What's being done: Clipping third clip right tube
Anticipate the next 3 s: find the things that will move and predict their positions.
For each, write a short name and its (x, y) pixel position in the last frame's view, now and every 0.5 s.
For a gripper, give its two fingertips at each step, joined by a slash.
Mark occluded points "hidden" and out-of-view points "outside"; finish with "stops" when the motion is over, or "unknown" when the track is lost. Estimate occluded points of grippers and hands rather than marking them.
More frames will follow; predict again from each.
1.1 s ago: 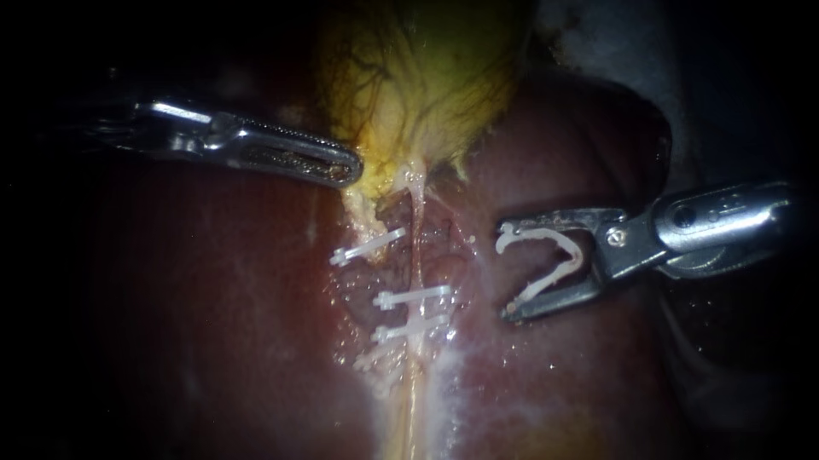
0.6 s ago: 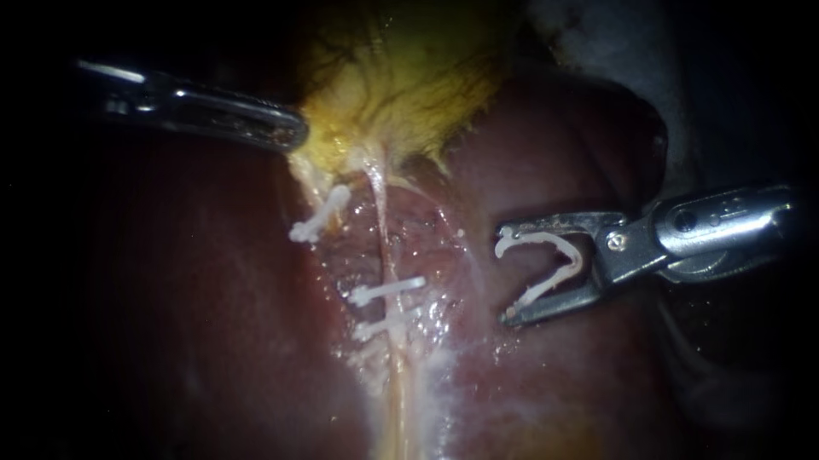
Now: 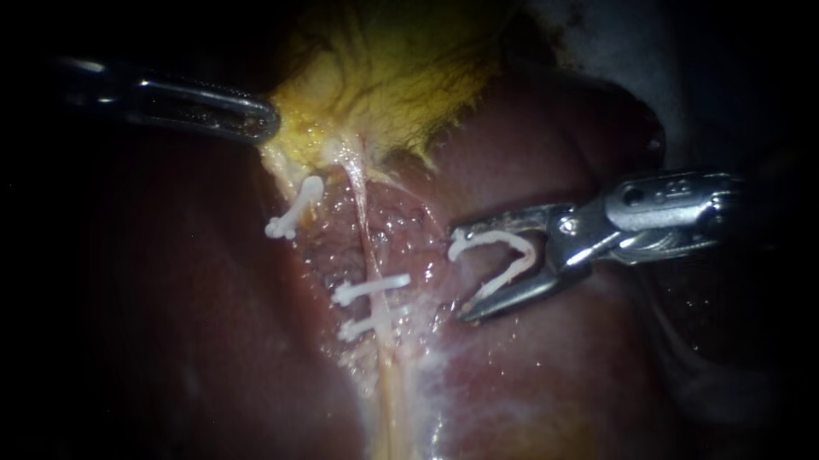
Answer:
white surgical clip: (494, 266) (427, 229) (391, 230) (363, 235) stops
right gripper: (450, 233)/(459, 318) (389, 206)/(390, 264) (345, 216)/(353, 259) (317, 222)/(324, 264) (309, 226)/(315, 261) (306, 230)/(312, 256) (308, 235)/(311, 251)

